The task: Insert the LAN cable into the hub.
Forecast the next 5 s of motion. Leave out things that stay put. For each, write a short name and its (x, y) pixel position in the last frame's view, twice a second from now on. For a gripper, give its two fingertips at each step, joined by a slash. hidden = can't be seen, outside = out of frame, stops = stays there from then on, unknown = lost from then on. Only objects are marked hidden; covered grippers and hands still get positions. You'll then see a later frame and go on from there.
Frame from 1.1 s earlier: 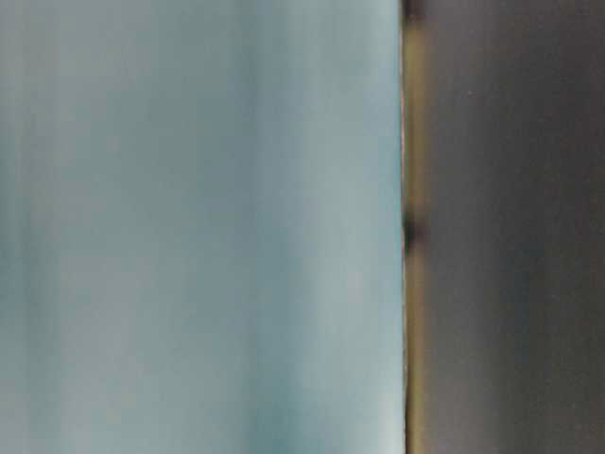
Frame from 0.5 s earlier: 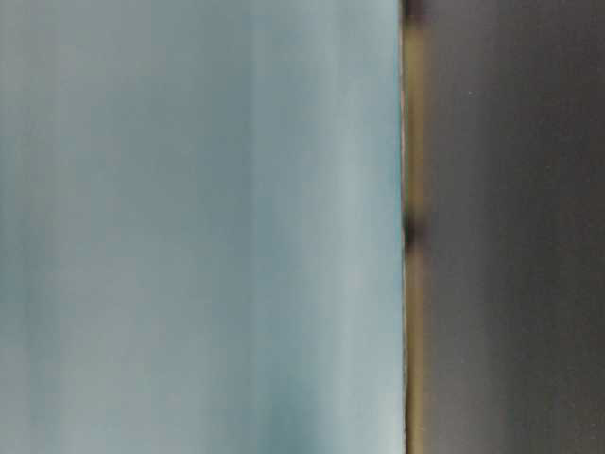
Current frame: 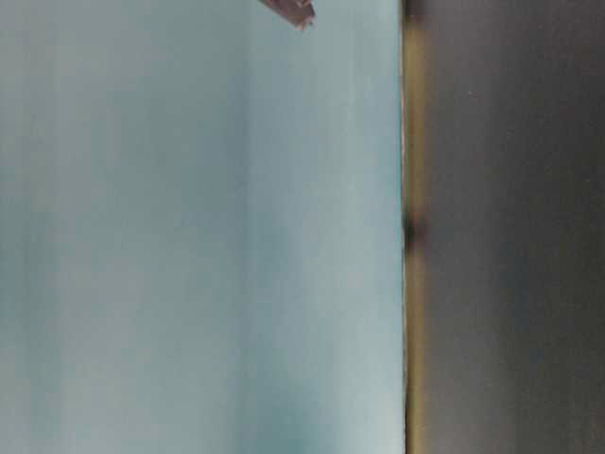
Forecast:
blue LAN cable: hidden hidden hidden hidden hidden hidden hidden hidden (584, 118) (545, 117) (546, 126)
gray USB hub: hidden hidden hidden hidden hidden (562, 388) (555, 395) (555, 399) (535, 386) (506, 366) (508, 363)
left gripper: outside outside outside outside outside (553, 401)/(584, 413) (545, 415)/(577, 428) (545, 421)/(579, 434) (524, 398)/(558, 412) (496, 363)/(530, 377) (500, 356)/(532, 370)
right gripper: (308, 23)/(306, 3) (330, 43)/(336, 17) (333, 43)/(337, 17) (336, 43)/(338, 16) (361, 29)/(361, 3) (498, 106)/(537, 89) (588, 166)/(598, 144) (603, 181)/(603, 170) (591, 157)/(603, 150) (545, 173)/(558, 167) (545, 192)/(558, 186)

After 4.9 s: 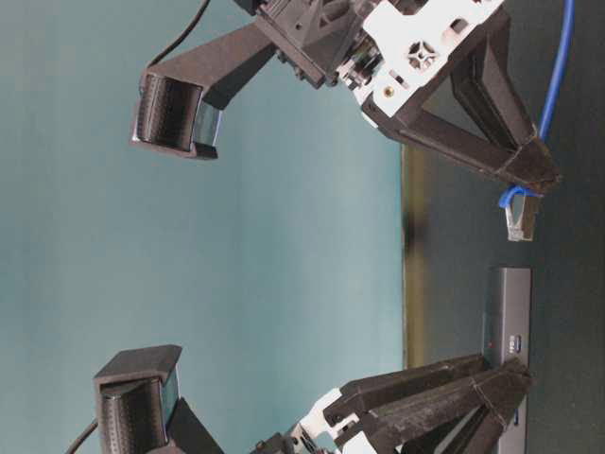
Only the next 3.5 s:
blue LAN cable: (545, 125) (546, 132) (556, 132) (569, 138) (580, 156) (581, 149) (581, 141) (575, 134)
gray USB hub: (508, 364) (511, 358) (527, 356) (534, 361) (536, 352) (538, 351) stops
left gripper: (499, 358)/(531, 373) (503, 349)/(535, 362) (517, 344)/(552, 359) (527, 352)/(561, 368) (528, 332)/(562, 352) (530, 327)/(564, 347) (533, 323)/(567, 342) (532, 318)/(566, 335)
right gripper: (544, 189)/(558, 184) (546, 202)/(560, 197) (556, 201)/(569, 196) (562, 211)/(575, 206) (581, 202)/(596, 198) (580, 209)/(594, 204) (578, 216)/(592, 210) (574, 213)/(588, 208)

